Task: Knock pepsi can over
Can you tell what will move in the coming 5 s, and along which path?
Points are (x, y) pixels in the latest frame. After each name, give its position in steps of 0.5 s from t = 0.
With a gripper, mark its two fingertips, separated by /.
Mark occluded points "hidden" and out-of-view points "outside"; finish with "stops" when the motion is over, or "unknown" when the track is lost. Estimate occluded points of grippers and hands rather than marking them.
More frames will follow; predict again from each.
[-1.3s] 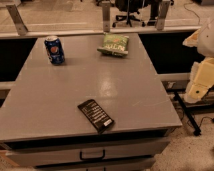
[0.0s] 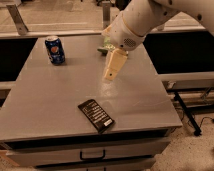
blue pepsi can: (55, 50) (55, 50) (55, 50) (55, 50) (55, 50) (55, 50) (56, 50) (61, 48) (72, 41) (80, 42) (83, 48)
robot gripper with yellow fingers: (106, 81)/(103, 33) (92, 72)/(92, 28) (79, 62)/(81, 23) (63, 55)/(68, 20) (51, 57)/(62, 24) (48, 57)/(58, 32) (49, 55)/(57, 37) (54, 51)/(59, 39) (65, 45)/(70, 34) (75, 49)/(79, 37) (81, 56)/(83, 44)

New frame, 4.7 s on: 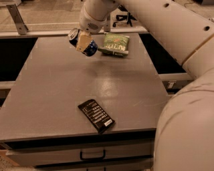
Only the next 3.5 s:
blue pepsi can: (83, 42) (81, 50) (75, 55) (64, 64) (49, 78) (51, 80) (60, 82) (68, 83)
robot gripper with yellow fingers: (79, 50)/(82, 38) (79, 58)/(82, 46) (75, 64)/(77, 51) (71, 71)/(70, 53) (73, 77)/(68, 46) (83, 70)/(72, 36) (103, 57)/(94, 20) (119, 46)/(114, 7)

